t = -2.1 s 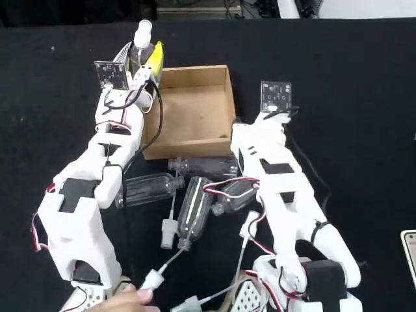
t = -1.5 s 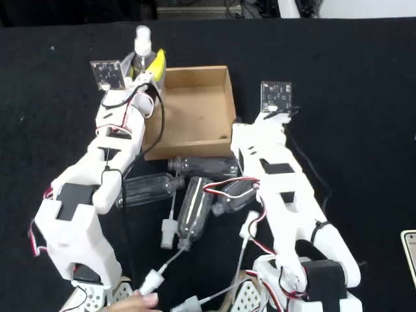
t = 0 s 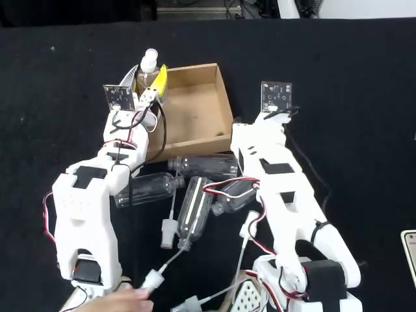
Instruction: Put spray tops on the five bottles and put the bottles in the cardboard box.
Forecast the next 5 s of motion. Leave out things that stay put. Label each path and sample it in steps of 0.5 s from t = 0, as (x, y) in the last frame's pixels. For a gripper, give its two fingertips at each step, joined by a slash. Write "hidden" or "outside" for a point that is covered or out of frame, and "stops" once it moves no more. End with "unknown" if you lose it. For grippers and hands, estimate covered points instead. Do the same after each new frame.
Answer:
clear plastic bottle: (148, 189) (148, 189) (148, 189) (148, 189) (148, 189) (148, 189) (148, 189) (142, 195) (109, 198) (65, 198) (60, 201)
left gripper: (138, 64)/(164, 64) (133, 61)/(165, 61) (127, 57)/(165, 58) (125, 104)/(153, 110) (125, 162)/(138, 175) (134, 180)/(140, 210) (140, 182)/(147, 212) (129, 189)/(135, 216) (90, 195)/(100, 221) (44, 199)/(60, 225) (44, 204)/(62, 229)
right gripper: (237, 117)/(246, 118) (237, 117)/(246, 118) (237, 117)/(246, 118) (237, 117)/(246, 118) (237, 117)/(246, 118) (237, 117)/(246, 118) (237, 117)/(246, 118) (237, 117)/(246, 118) (237, 117)/(246, 118) (235, 119)/(245, 120) (229, 124)/(244, 123)

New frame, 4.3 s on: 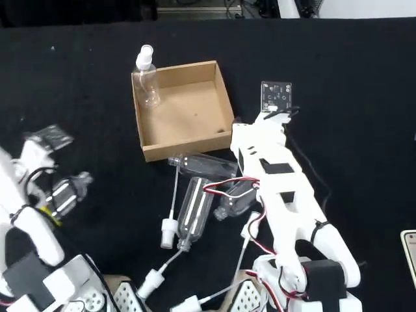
clear bottle with white spray top: (148, 77) (148, 77) (148, 77) (149, 77) (151, 77) (153, 77) (155, 77) stops
clear plastic bottle: (66, 197) (62, 200) (57, 203) (57, 203) (57, 203) (57, 203) (56, 203) (56, 203) (56, 203) (59, 206) (20, 189)
left gripper: (44, 197)/(60, 224) (44, 202)/(61, 227) (44, 207)/(63, 231) (44, 208)/(63, 232) (44, 208)/(63, 232) (44, 208)/(63, 232) (45, 206)/(66, 229) (46, 203)/(68, 226) (47, 202)/(70, 225) (49, 203)/(70, 224) (13, 180)/(37, 192)
right gripper: (237, 117)/(246, 118) (232, 122)/(245, 122) (226, 126)/(243, 125) (226, 129)/(242, 126) (227, 130)/(241, 128) (229, 131)/(239, 129) (228, 131)/(240, 128) (227, 130)/(241, 127) (219, 135)/(235, 131) (202, 156)/(216, 150) (181, 200)/(190, 187)

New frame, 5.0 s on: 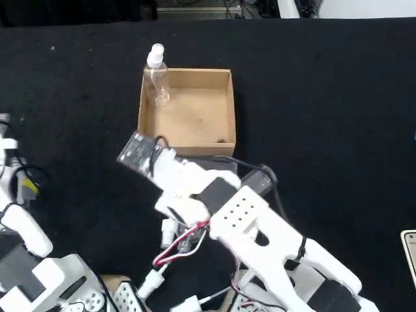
clear plastic bottle: (20, 189) (13, 189) (25, 179) (12, 190) (9, 196) (9, 196) (9, 196) (9, 196) (19, 192) (70, 173) (121, 154)
white spray top with tube: (171, 218) (171, 218) (165, 217) (162, 216) (166, 218) (164, 219) (159, 214) hidden (150, 136) (163, 110) (177, 83)
left gripper: (13, 180)/(37, 192) (0, 182)/(8, 165) (3, 173)/(16, 153) (0, 186)/(2, 170) (0, 191)/(0, 175) (0, 191)/(0, 175) (0, 191)/(0, 175) (0, 191)/(0, 175) (10, 187)/(13, 173) (59, 164)/(75, 159) (109, 142)/(138, 144)
right gripper: (181, 200)/(190, 187) (180, 218)/(182, 201) (174, 232)/(174, 214) (168, 238)/(167, 220) (160, 237)/(170, 222) (153, 232)/(169, 226) (143, 222)/(158, 213) (137, 187)/(152, 173) (143, 148)/(163, 129) (151, 117)/(177, 100) (158, 86)/(191, 70)

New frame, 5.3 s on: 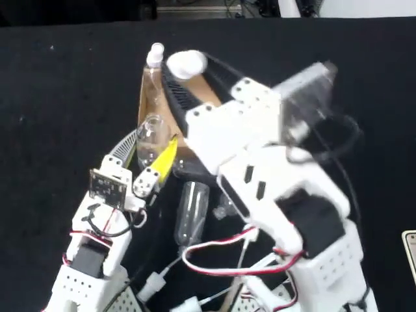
clear plastic bottle: (152, 143) (151, 141) (151, 141) (126, 139) (100, 137) (53, 139) (7, 151) hidden hidden hidden hidden
white spray top with tube: (185, 67) (169, 75) (155, 101) (127, 101) (99, 100) (46, 104) hidden hidden hidden hidden hidden
left gripper: (138, 129)/(176, 136) (137, 127)/(176, 136) (137, 127)/(176, 136) (111, 126)/(150, 130) (85, 124)/(124, 123) (36, 130)/(75, 120) (2, 148)/(13, 128) (0, 178)/(1, 154) (0, 190)/(0, 166) (0, 192)/(0, 169) (0, 199)/(0, 177)
right gripper: (163, 68)/(200, 53) (151, 79)/(185, 62) (136, 107)/(170, 87) (166, 105)/(196, 91) (196, 103)/(223, 95) (217, 109)/(237, 107) (210, 132)/(221, 131) (209, 136)/(219, 135) stops

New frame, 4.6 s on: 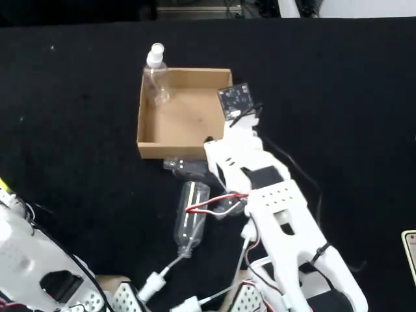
clear plastic bottle: hidden hidden hidden hidden hidden hidden hidden hidden hidden (2, 135) (99, 96)
left gripper: (0, 192)/(0, 169) (0, 200)/(0, 179) (0, 201)/(0, 179) (0, 199)/(0, 176) (0, 197)/(0, 174) (0, 196)/(0, 173) (0, 196)/(0, 174) (0, 198)/(0, 175) (0, 195)/(0, 172) (0, 130)/(6, 114) (84, 77)/(122, 73)
right gripper: (209, 136)/(218, 135) (209, 136)/(218, 135) (209, 136)/(218, 135) (209, 136)/(218, 135) (209, 136)/(218, 135) (209, 136)/(218, 135) (209, 136)/(218, 135) (209, 136)/(218, 135) (209, 136)/(218, 135) (216, 135)/(226, 133) (233, 131)/(243, 131)

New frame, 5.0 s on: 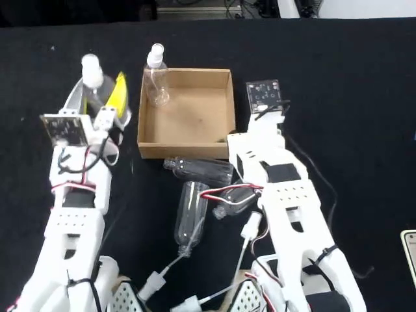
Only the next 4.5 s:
clear plastic bottle: (99, 96) (144, 94) (151, 100) (154, 105) (154, 101) (154, 98) (155, 98) (155, 98) (156, 100) (157, 101)
white spray top with tube: (94, 76) (140, 75) (148, 81) (151, 88) (151, 84) (152, 81) stops
left gripper: (84, 77)/(122, 73) (130, 74)/(164, 75) (138, 79)/(169, 82) (142, 84)/(171, 88) (142, 81)/(171, 83) (142, 76)/(171, 79) (142, 75)/(173, 79) (141, 74)/(175, 79) (138, 63)/(177, 69) (123, 60)/(162, 60)

